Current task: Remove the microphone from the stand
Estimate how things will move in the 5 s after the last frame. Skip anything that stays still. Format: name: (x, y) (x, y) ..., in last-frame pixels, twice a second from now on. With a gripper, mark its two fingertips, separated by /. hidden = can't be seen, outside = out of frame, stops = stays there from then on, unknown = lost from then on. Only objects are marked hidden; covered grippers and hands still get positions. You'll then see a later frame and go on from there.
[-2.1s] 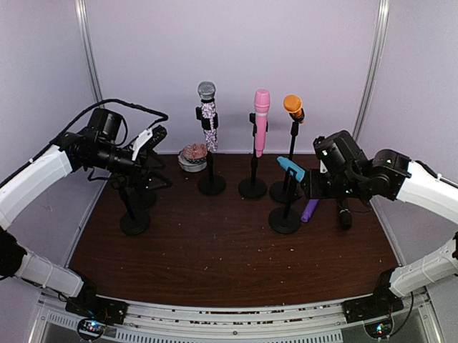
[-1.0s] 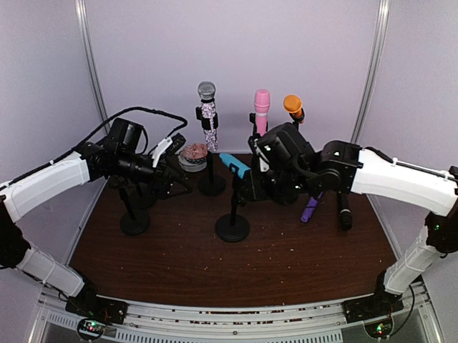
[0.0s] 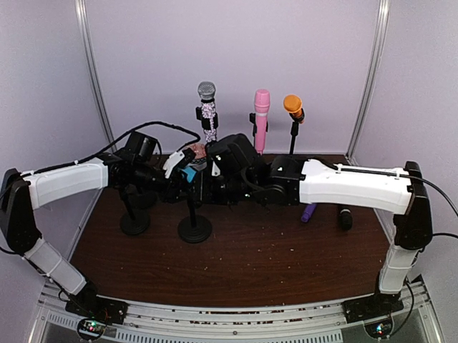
blue microphone: (195, 177) (200, 178) (215, 182) (270, 193) (335, 199) hidden (322, 208) stops
short black microphone stand: (193, 212) (191, 212) (166, 192) (157, 185) stops
robot's left gripper: (192, 189)/(196, 195) (192, 187)/(194, 191) (164, 170)/(167, 174) (155, 166)/(159, 170) (148, 144)/(161, 159) (129, 127)/(144, 143) (115, 131)/(132, 147) (95, 142)/(113, 159) (102, 147)/(118, 162) (115, 151)/(128, 163) (117, 148)/(129, 160)
robot's right gripper: (187, 191)/(201, 193) (193, 191)/(206, 193) (217, 200)/(230, 202) (273, 211)/(286, 212) (328, 201)/(340, 204) (322, 206)/(335, 209) (319, 190)/(340, 196) (307, 170)/(333, 175) (312, 113)/(343, 121) (272, 102)/(306, 100) (286, 107)/(309, 104)

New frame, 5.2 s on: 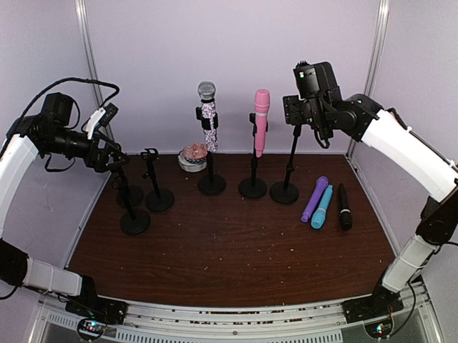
orange microphone: hidden hidden hidden (296, 116) (272, 122) (240, 128) (204, 134) (198, 137) (197, 136) (195, 134) (188, 136)
tall black microphone stand: (288, 170) (289, 170) (289, 170) (288, 179) (268, 196) (242, 209) (208, 202) (199, 200) (199, 200) (198, 200) (193, 201)
robot's left gripper: (118, 148)/(129, 160) (121, 148)/(131, 159) (121, 148)/(131, 158) (121, 147)/(131, 158) (121, 149)/(131, 161) (123, 150)/(131, 162) (136, 144)/(144, 156) (185, 164)/(192, 174) (196, 162)/(200, 167) (191, 164)/(193, 168) (186, 161)/(191, 172)
robot's right gripper: (291, 106)/(318, 103) (289, 102)/(319, 101) (294, 106)/(311, 105) (292, 109)/(311, 107) (278, 123)/(298, 118) (240, 120)/(261, 114) (188, 123)/(208, 114) (205, 132)/(235, 121) (193, 122)/(223, 111) (196, 134)/(210, 127) (192, 115)/(225, 104)

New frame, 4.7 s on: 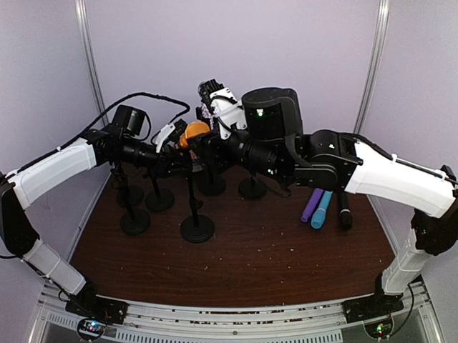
orange microphone: (194, 134) (185, 137) (180, 139) hidden (182, 135) (184, 136) (190, 140) (218, 140) (257, 131) (283, 125) hidden
robot's left gripper: (189, 165)/(191, 169) (181, 156)/(190, 172) (163, 160)/(173, 173) (172, 165)/(179, 171) (180, 165)/(185, 167) (186, 160)/(188, 161) (187, 160)/(189, 161) (196, 161)/(198, 164) (191, 156)/(194, 158) (190, 156)/(192, 159) (196, 145)/(198, 149)
robot's right gripper: (190, 140)/(215, 128) (189, 112)/(220, 102) (173, 126)/(206, 115) (165, 126)/(197, 116) (171, 142)/(191, 134) (172, 141)/(191, 134) (177, 147)/(196, 139) (200, 161)/(220, 151) (224, 165)/(245, 153) (294, 163)/(313, 159) (299, 174)/(315, 172)

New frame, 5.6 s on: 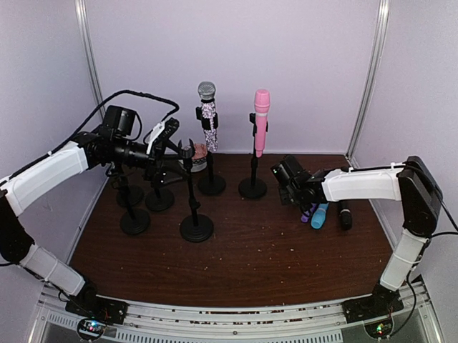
tall black microphone stand: (193, 201) (193, 201) (193, 201) (193, 201) (193, 201) (191, 201) (191, 201) (190, 201) (193, 201) (199, 198) (202, 197)
robot's left gripper: (186, 157)/(188, 178) (148, 141)/(153, 166) (129, 149)/(135, 171) (125, 148)/(134, 168) (122, 150)/(132, 172) (123, 150)/(132, 172) (123, 150)/(132, 172) (126, 151)/(134, 171) (143, 156)/(151, 166) (145, 155)/(153, 163) (143, 152)/(150, 161)
robot's right gripper: (287, 190)/(301, 187) (285, 203)/(304, 199) (285, 197)/(304, 195) (214, 213)/(231, 213) (190, 207)/(198, 211) (190, 208)/(197, 211) (190, 207)/(194, 209) (190, 207)/(193, 208) (194, 208)/(197, 207) (197, 207)/(210, 201) (198, 195)/(214, 201)

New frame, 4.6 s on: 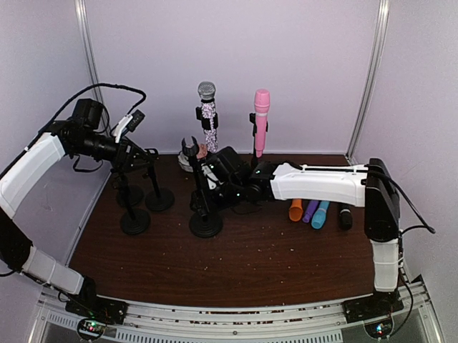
robot's left gripper: (145, 155)/(153, 163) (142, 152)/(150, 161) (141, 151)/(148, 161) (141, 152)/(148, 162) (139, 153)/(146, 164) (139, 153)/(146, 164) (139, 153)/(147, 163) (154, 160)/(161, 167) (154, 160)/(161, 167) (150, 157)/(158, 165) (142, 155)/(150, 163)
robot's right gripper: (192, 206)/(214, 199) (200, 196)/(212, 205) (203, 194)/(210, 201) (201, 205)/(212, 207) (200, 196)/(209, 198) (202, 201)/(205, 201) (201, 201)/(204, 201) (201, 203)/(205, 201) (200, 206)/(202, 203) (195, 218)/(203, 196) (210, 179)/(235, 172)

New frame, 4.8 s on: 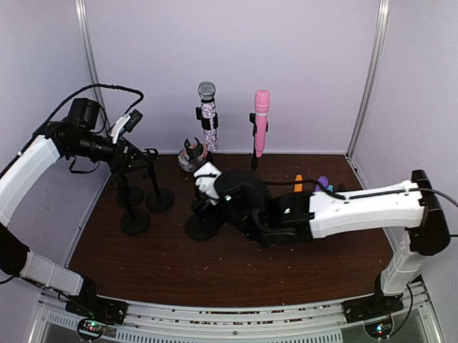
tall black microphone stand: (199, 199) (199, 199) (199, 199) (198, 199) (197, 199) (197, 203) (195, 210) (195, 217) (197, 222) stops
robot's left gripper: (143, 156)/(151, 163) (141, 155)/(149, 163) (140, 155)/(148, 164) (141, 155)/(148, 164) (148, 159)/(154, 167) (151, 161)/(157, 169) (151, 161)/(157, 169) (150, 161)/(156, 169) (147, 159)/(154, 167) (136, 160)/(144, 168) (169, 178)/(174, 192)
robot's right gripper: (196, 199)/(221, 177) (204, 199)/(218, 207) (198, 198)/(204, 209) (199, 201)/(201, 206) (199, 203)/(200, 205) (199, 206)/(203, 205) (199, 214)/(202, 210) (199, 218)/(219, 195) (204, 167)/(235, 151) (191, 206)/(216, 186) (217, 209)/(245, 190)

